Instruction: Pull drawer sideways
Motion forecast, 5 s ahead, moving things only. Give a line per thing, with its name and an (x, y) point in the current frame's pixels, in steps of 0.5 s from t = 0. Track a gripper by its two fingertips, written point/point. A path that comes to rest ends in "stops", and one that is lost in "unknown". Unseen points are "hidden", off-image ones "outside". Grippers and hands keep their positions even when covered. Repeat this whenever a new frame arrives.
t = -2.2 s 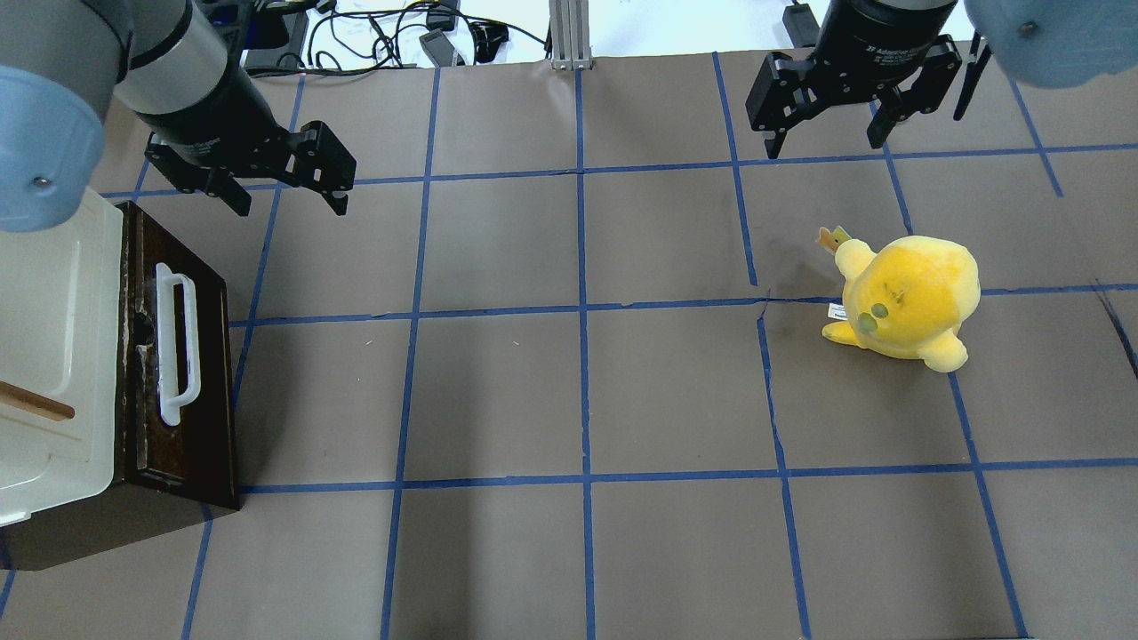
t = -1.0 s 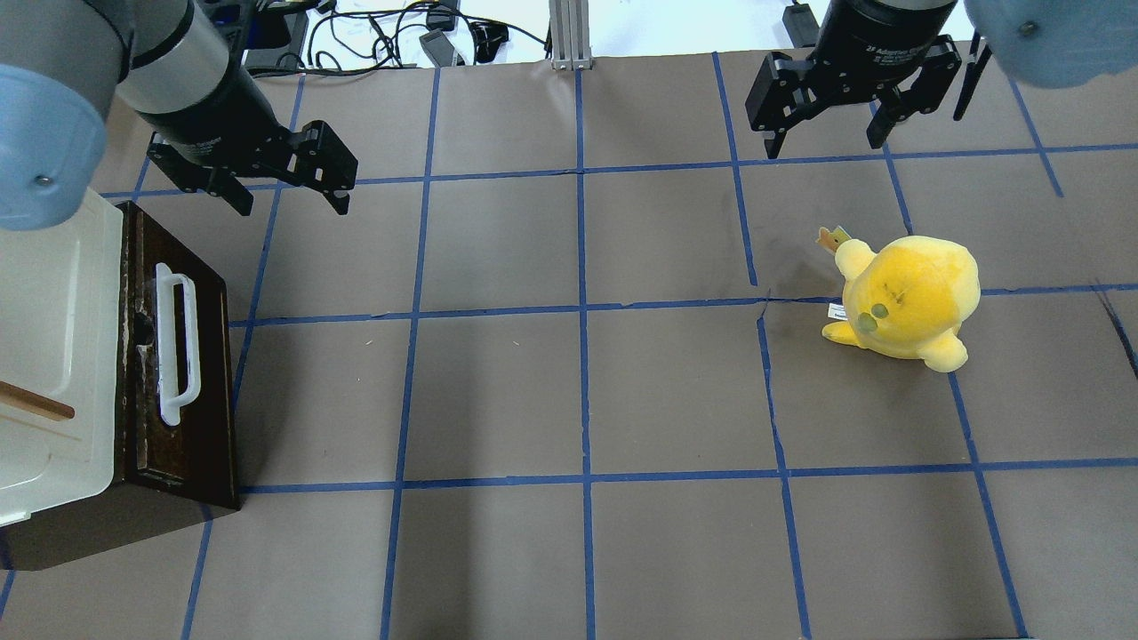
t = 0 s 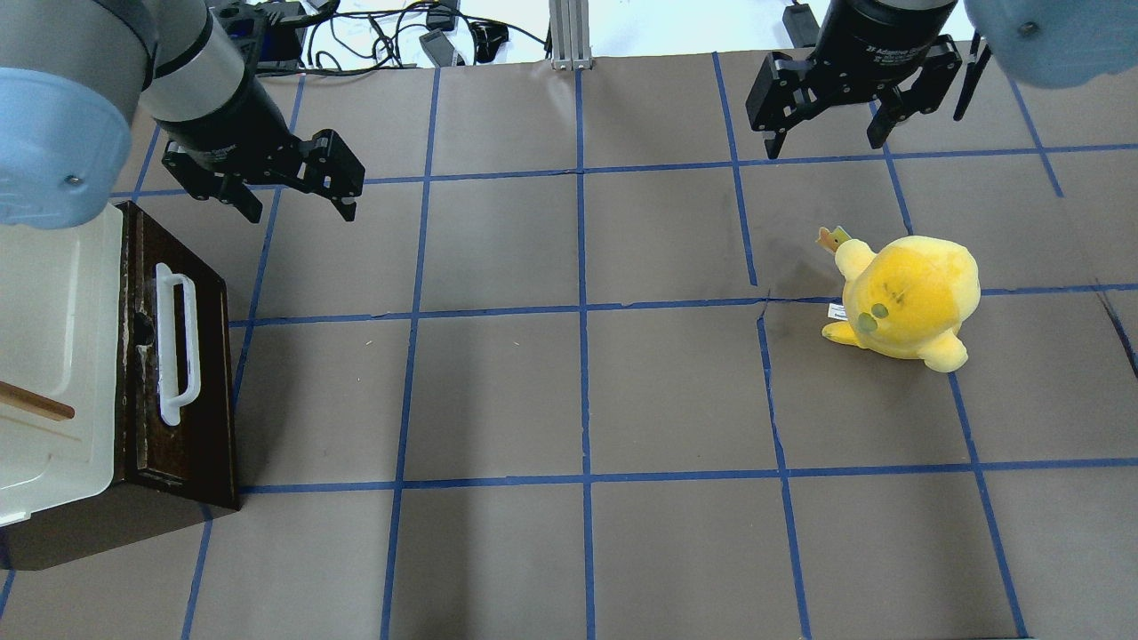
robot's left gripper: (264, 216)/(350, 214) (252, 204)/(338, 206) (241, 214)/(332, 217) (225, 258)/(314, 264) (207, 293)/(290, 300) (187, 303)/(267, 308) (177, 311)/(251, 315) (175, 317)/(242, 319) (180, 321)/(237, 323) (178, 323)/(230, 325) (180, 322)/(224, 323)

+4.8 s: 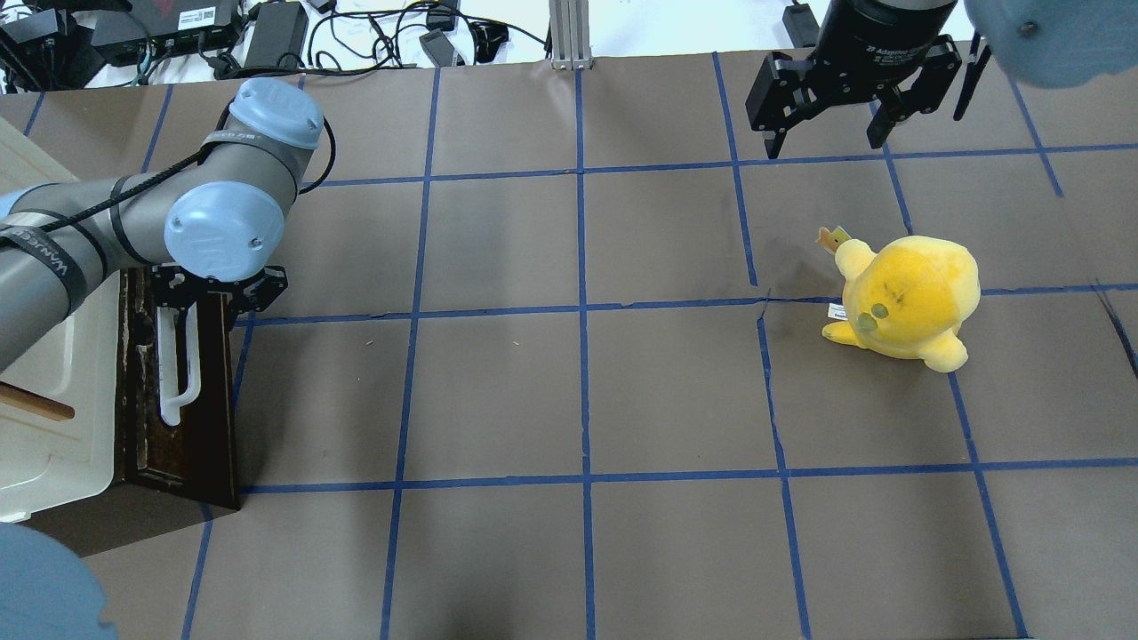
robot's left gripper: (180, 324)/(227, 325) (181, 322)/(221, 323) (182, 323)/(215, 324) (183, 322)/(197, 322) (181, 319)/(195, 320) (186, 315)/(199, 315) (194, 313)/(207, 314) (198, 313)/(211, 313) (197, 315)/(210, 315) stops

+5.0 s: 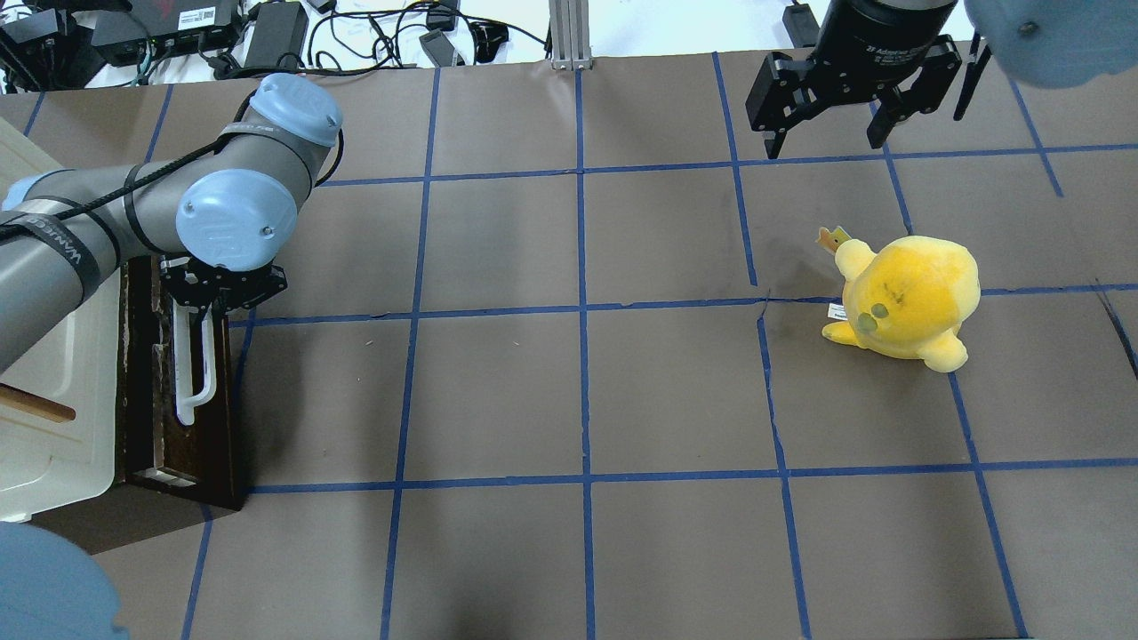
dark wooden drawer with white handle: (117, 359) (123, 359) (129, 356) (140, 354) (152, 353) (163, 352) (172, 350) (181, 348) (188, 346) (195, 344) (201, 343)
robot's left gripper: (198, 323)/(212, 323) (207, 320)/(220, 320) (209, 315)/(222, 315) (223, 314)/(235, 314) (237, 313)/(249, 313) (249, 311)/(261, 311) (258, 310)/(271, 310) (268, 306)/(280, 306) (270, 299)/(282, 300) (280, 297)/(292, 297) (291, 295)/(303, 295)

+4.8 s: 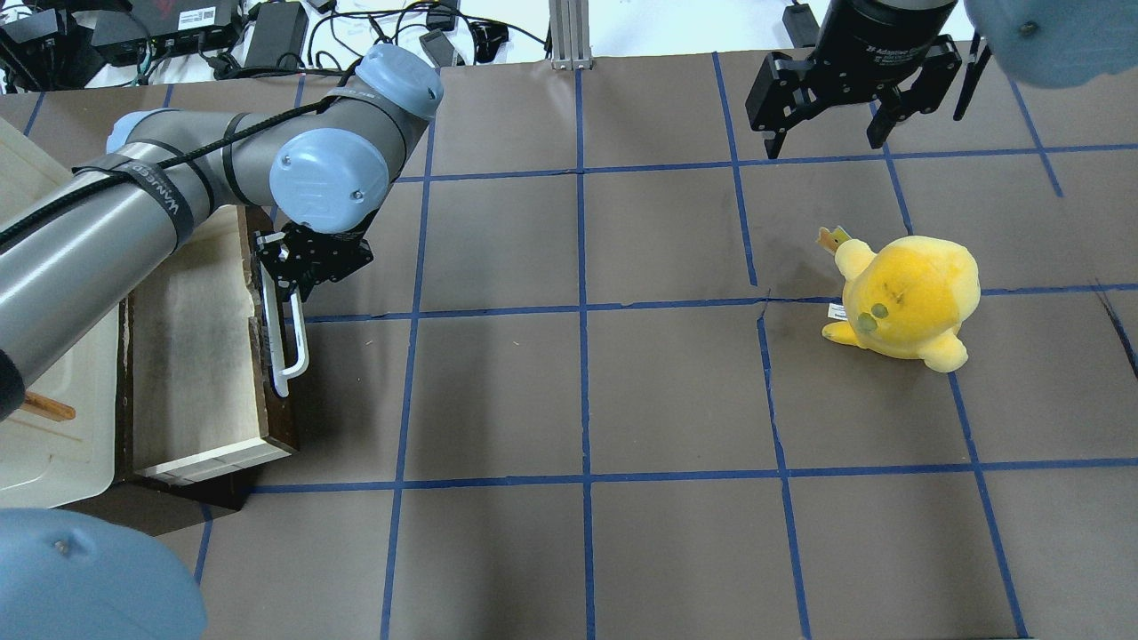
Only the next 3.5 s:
robot's left gripper: (285, 296)/(297, 296) (293, 295)/(306, 295) (280, 280)/(337, 279) (303, 216)/(385, 213) (333, 165)/(419, 156) (270, 142)/(360, 130) (214, 166)/(303, 162) (217, 182)/(306, 179)

